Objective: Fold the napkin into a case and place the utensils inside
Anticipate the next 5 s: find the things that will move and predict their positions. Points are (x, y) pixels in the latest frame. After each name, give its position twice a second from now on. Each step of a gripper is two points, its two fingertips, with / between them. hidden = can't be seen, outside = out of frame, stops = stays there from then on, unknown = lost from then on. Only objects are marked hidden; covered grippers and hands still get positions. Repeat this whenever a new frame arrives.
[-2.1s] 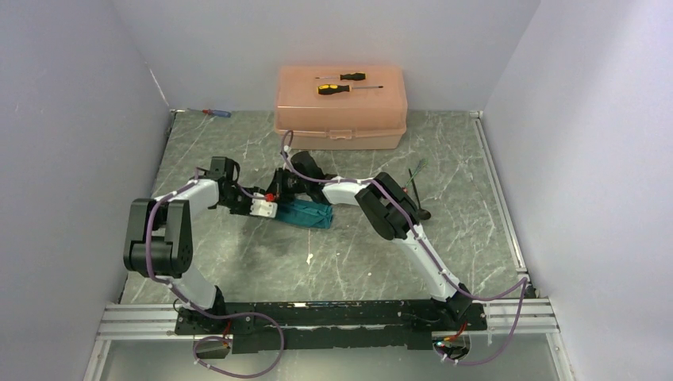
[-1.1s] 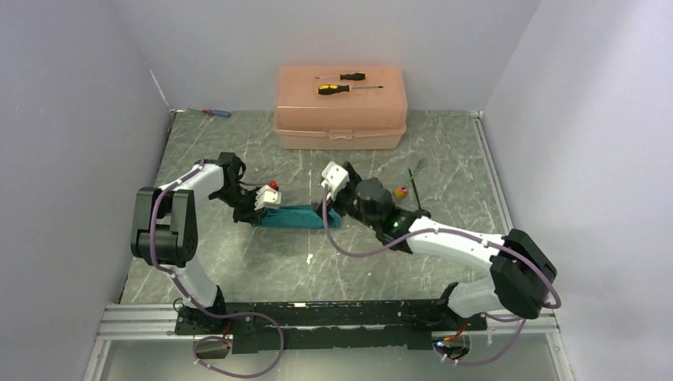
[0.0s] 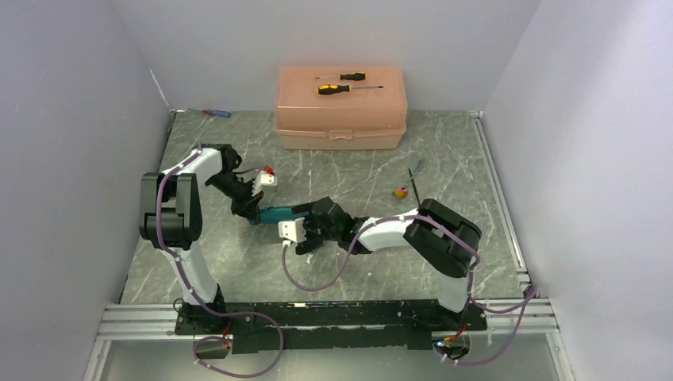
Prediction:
teal cloth napkin: (296, 216) (291, 216) (291, 224) (298, 250) stops
robot's left gripper: (259, 220)/(259, 220) (256, 214)/(256, 214) (255, 219)/(255, 219) (262, 245)/(262, 245) (264, 240)/(264, 240) (264, 242)/(264, 242) (264, 239)/(264, 239) (258, 220)/(264, 234) (248, 193)/(259, 208) (221, 164)/(241, 176) (215, 164)/(238, 171)
robot's right gripper: (302, 235)/(299, 209) (295, 217)/(295, 209) (296, 226)/(296, 225) (306, 264)/(306, 263) (313, 255)/(310, 241) (324, 228)/(330, 211) (291, 233)/(291, 233) (279, 251)/(279, 250) (274, 244)/(279, 234) (358, 155)/(387, 157) (395, 183)/(417, 191)

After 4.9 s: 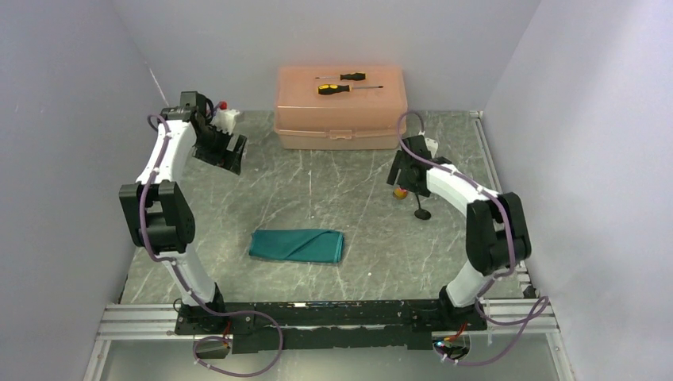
iridescent gold spoon: (409, 180) (409, 180) (408, 178) (395, 183) (352, 188) (315, 197) (294, 205) (289, 198) (299, 186) (295, 179) (311, 199)
robot's left gripper: (217, 164)/(239, 172) (205, 158)/(229, 165) (206, 156)/(230, 163) (211, 154)/(235, 161) (265, 173)/(274, 195) (265, 170)/(264, 201) (271, 183)/(268, 201) (270, 184)/(270, 184) (266, 167)/(266, 167) (265, 164)/(265, 164) (265, 163)/(267, 189)
robot's right gripper: (395, 183)/(417, 191) (399, 176)/(414, 181) (404, 178)/(409, 179) (395, 183)/(395, 183) (343, 196)/(344, 196) (307, 191)/(307, 191) (288, 203)/(289, 203) (282, 205)/(287, 201) (312, 186)/(327, 188) (311, 177)/(316, 179) (334, 180)/(334, 181)

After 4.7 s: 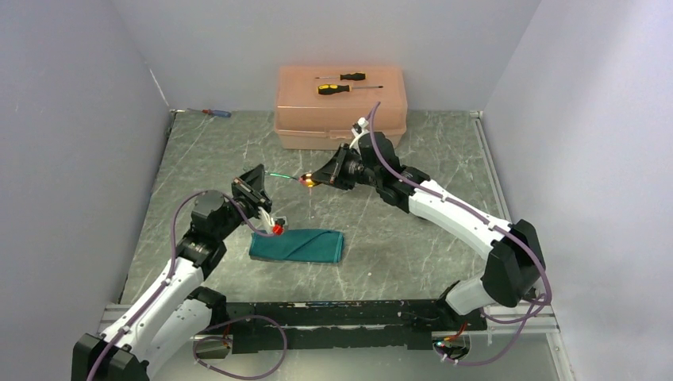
iridescent gold spoon: (294, 179) (324, 213) (353, 247) (347, 248) (338, 245) (322, 246) (309, 247) (303, 245) (312, 247) (308, 246) (303, 245)
robot's left gripper: (264, 167)/(264, 167) (267, 179)/(272, 210) (254, 234)/(262, 249) (255, 240)/(257, 245) (256, 241)/(258, 245) (256, 247)/(257, 249) stops
robot's right gripper: (313, 176)/(314, 177) (359, 190)/(360, 190) (383, 242)/(384, 242) (373, 246)/(373, 246) (364, 240)/(364, 240) (347, 241)/(347, 241) (332, 242)/(333, 242) (329, 239)/(330, 239) (337, 242)/(337, 242) (333, 241)/(334, 241) (327, 240)/(327, 240)

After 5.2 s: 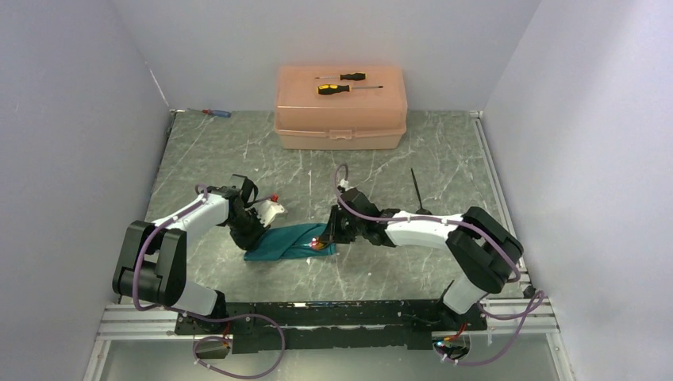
black spoon: (420, 197) (420, 197) (420, 197) (420, 197) (420, 197) (418, 196) (404, 188) (373, 217) (353, 239) (343, 239) (336, 238)
robot's left gripper: (252, 249)/(253, 250) (252, 249)/(253, 250) (252, 249)/(253, 252) (247, 232)/(259, 251) (239, 204)/(253, 222) (229, 191)/(245, 206) (227, 196)/(239, 206) (232, 230)/(240, 235) (239, 241)/(245, 245) stops
robot's right gripper: (321, 239)/(321, 239) (313, 238)/(314, 238) (318, 226)/(339, 226) (387, 203)/(412, 216) (415, 214)/(434, 231) (427, 214)/(431, 219) (421, 205)/(421, 205) (396, 225)/(396, 225) (380, 240)/(380, 240) (371, 234)/(371, 234) (363, 231)/(363, 231)

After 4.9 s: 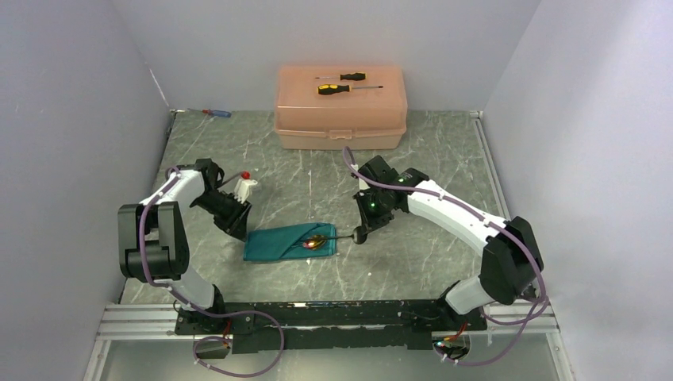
black spoon: (336, 238) (334, 239) (326, 238) (315, 239) (303, 240) (294, 241) stops
robot's left gripper: (243, 236)/(247, 239) (245, 239)/(248, 242) (246, 241)/(249, 244) (246, 241)/(249, 244) (246, 241)/(249, 244) (246, 241)/(249, 244) (243, 239)/(251, 247) (222, 207)/(238, 220) (220, 207)/(240, 209) (218, 196)/(240, 195) (230, 198)/(253, 202)
robot's right gripper: (365, 232)/(365, 232) (362, 232)/(363, 232) (357, 230)/(357, 230) (341, 229)/(341, 229) (329, 230)/(329, 230) (322, 232)/(322, 231) (310, 234)/(325, 229) (337, 205)/(366, 197) (424, 195)/(454, 204) (448, 193)/(475, 207) (435, 187)/(463, 196)

